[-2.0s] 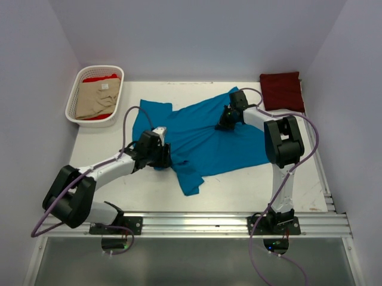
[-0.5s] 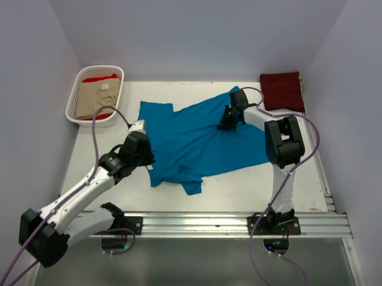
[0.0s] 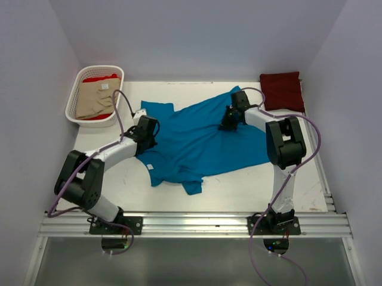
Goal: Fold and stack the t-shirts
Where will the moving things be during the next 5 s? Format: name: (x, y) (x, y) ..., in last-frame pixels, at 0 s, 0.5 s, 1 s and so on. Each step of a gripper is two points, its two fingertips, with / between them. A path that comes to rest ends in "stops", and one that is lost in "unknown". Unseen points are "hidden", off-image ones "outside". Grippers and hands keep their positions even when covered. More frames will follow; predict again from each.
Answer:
teal t-shirt: (202, 139) (201, 139) (202, 130) (202, 128) (202, 128) (202, 128) (202, 128) (202, 128) (202, 128) (200, 131) (199, 134)
robot's left gripper: (148, 143)/(148, 143) (146, 129)/(146, 129) (154, 105)/(154, 105) (146, 112)/(157, 108) (170, 153)/(180, 154) (178, 169)/(188, 172) (179, 169)/(189, 171) (182, 167)/(184, 168) (173, 166)/(174, 166) (157, 180)/(157, 180) (155, 192)/(157, 192)
robot's right gripper: (220, 129)/(220, 129) (221, 129)/(221, 129) (219, 121)/(230, 124) (217, 135)/(229, 137) (221, 141)/(233, 142) (224, 145)/(235, 147) (225, 146)/(236, 148) (226, 146)/(236, 148) (226, 148)/(236, 149) (226, 150)/(236, 151) (228, 147)/(239, 149)

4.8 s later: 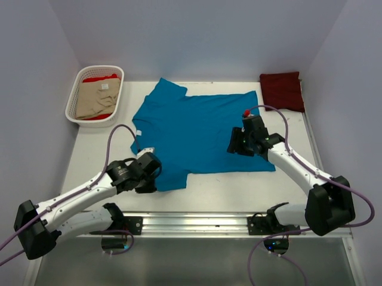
robot's left gripper: (154, 190)/(154, 190) (144, 181)/(165, 177) (145, 158)/(145, 158) (142, 157)/(143, 157) (140, 150)/(140, 150) (133, 147)/(146, 143) (148, 183)/(159, 179) (145, 195)/(155, 189) (149, 195)/(157, 190) stops
robot's right gripper: (228, 150)/(238, 151) (228, 148)/(240, 150) (236, 149)/(236, 149) (254, 158)/(254, 158) (257, 159)/(257, 159) (254, 158)/(261, 160) (251, 156)/(263, 161) (250, 158)/(263, 163) stops

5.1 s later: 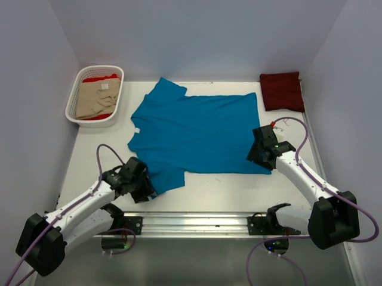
robot's left gripper: (149, 199)/(157, 194) (150, 200)/(159, 195) (155, 195)/(155, 195) (151, 172)/(152, 172) (148, 170)/(148, 170) (149, 169)/(149, 169) (149, 169)/(149, 169) (148, 170)/(149, 170) (147, 170)/(147, 170) (144, 171)/(144, 171) (140, 161)/(140, 161)
robot's right gripper: (252, 159)/(264, 164) (253, 160)/(265, 165) (253, 160)/(265, 166) (256, 159)/(273, 170) (263, 168)/(272, 182) (266, 173)/(272, 184) (266, 168)/(272, 177) (268, 168)/(272, 175) (268, 170)/(268, 170) (270, 169)/(270, 169) (271, 158)/(271, 158)

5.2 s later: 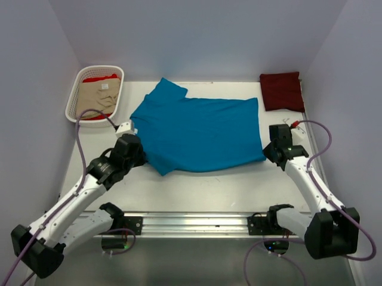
robot's left gripper: (144, 154)/(144, 154) (139, 139)/(139, 139) (139, 136)/(140, 136) (139, 133)/(139, 133) (139, 134)/(139, 134) (142, 127)/(142, 127) (141, 124)/(142, 124) (134, 101)/(152, 95) (149, 135)/(161, 129) (160, 141)/(168, 133) (163, 146)/(170, 137)
robot's right gripper: (269, 153)/(269, 153) (267, 143)/(267, 143) (265, 140)/(265, 140) (264, 137)/(264, 137) (263, 135)/(263, 135) (262, 135)/(262, 135) (262, 134)/(262, 134) (256, 122)/(268, 131) (251, 122)/(254, 123) (213, 133)/(221, 134) (217, 141)/(227, 141)

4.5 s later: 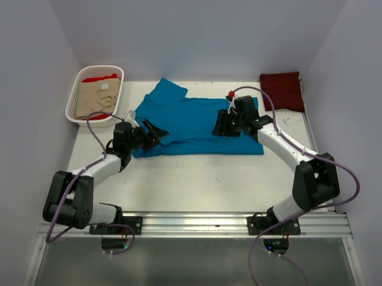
robot's left gripper: (160, 141)/(168, 133) (163, 146)/(170, 137) (161, 148)/(169, 139) (165, 142)/(168, 137) (166, 141)/(166, 141) (173, 130)/(173, 129) (176, 127)/(176, 126) (170, 125)/(183, 120) (154, 133)/(167, 129) (150, 149)/(159, 146) (142, 157)/(150, 154)
robot's right gripper: (213, 133)/(221, 134) (217, 141)/(227, 141) (219, 142)/(228, 142) (222, 142)/(227, 142) (223, 142)/(227, 143) (224, 143)/(228, 143) (224, 143)/(227, 143) (220, 144)/(231, 144) (227, 145)/(227, 145) stops

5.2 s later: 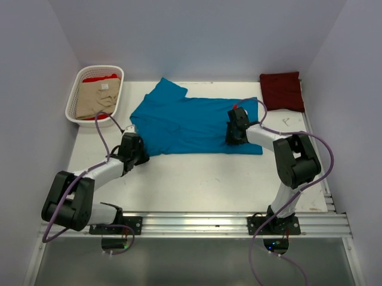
robot's left gripper: (144, 157)/(148, 156) (147, 153)/(147, 153) (143, 156)/(149, 154) (145, 153)/(146, 153) (138, 155)/(138, 155) (135, 159)/(135, 159) (144, 138)/(151, 136) (158, 139)/(160, 138) (154, 150)/(154, 150) (153, 154)/(153, 154) (153, 154)/(153, 154)
robot's right gripper: (229, 143)/(229, 143) (229, 142)/(229, 142) (229, 141)/(229, 141) (229, 141)/(229, 141) (230, 141)/(230, 141) (233, 140)/(233, 140) (238, 141)/(238, 141) (245, 140)/(245, 140) (248, 152)/(248, 152) (251, 162)/(251, 162) (244, 141)/(244, 141)

